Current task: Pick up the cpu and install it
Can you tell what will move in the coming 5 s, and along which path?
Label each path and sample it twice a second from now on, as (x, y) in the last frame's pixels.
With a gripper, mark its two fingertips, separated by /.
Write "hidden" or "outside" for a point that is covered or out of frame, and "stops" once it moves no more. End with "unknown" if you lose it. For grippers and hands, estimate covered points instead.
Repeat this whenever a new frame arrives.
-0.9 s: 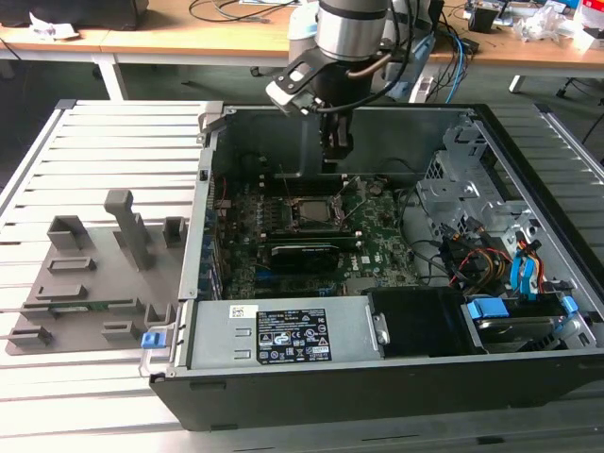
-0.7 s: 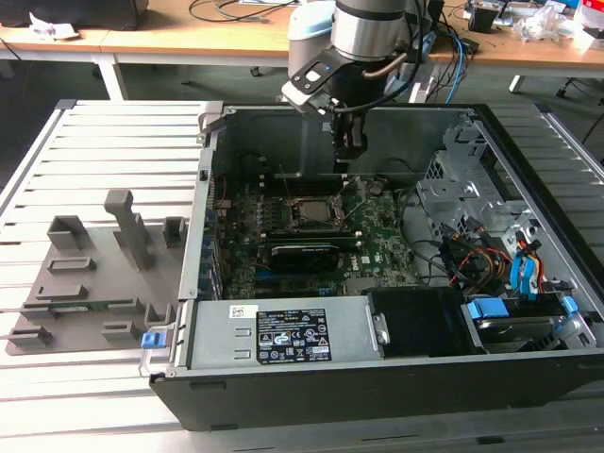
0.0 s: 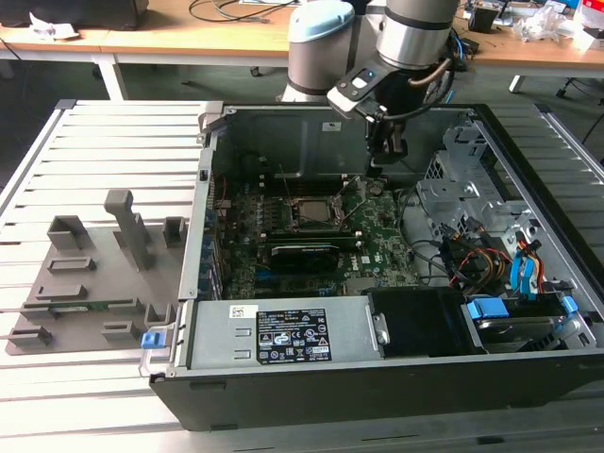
metal CPU socket retention plate: (349, 201) (349, 201) (346, 200) (338, 198) (323, 205) (316, 209) stops
gripper: (370, 180)/(370, 180) (375, 188)/(375, 188) (368, 193)/(368, 193) (349, 194)/(349, 193) (334, 194)/(334, 194) (322, 200)/(322, 200) (306, 208)/(306, 207) (302, 210)/(302, 210) (300, 212)/(300, 212) (300, 213)/(300, 213) (308, 213)/(308, 213)

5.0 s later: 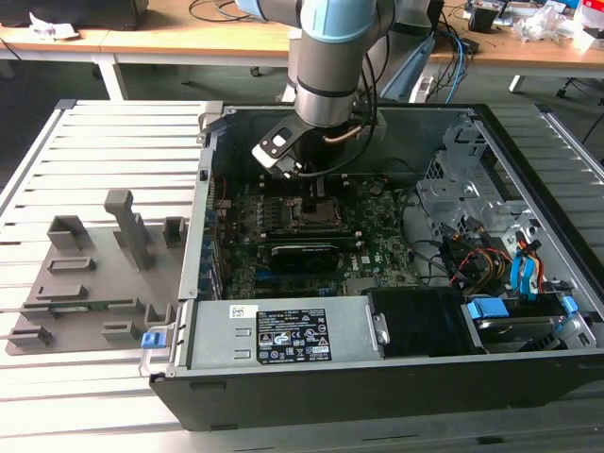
gripper: (308, 213)/(308, 213) (318, 211)/(317, 211) (319, 199)/(319, 198) (320, 188)/(320, 187) stops

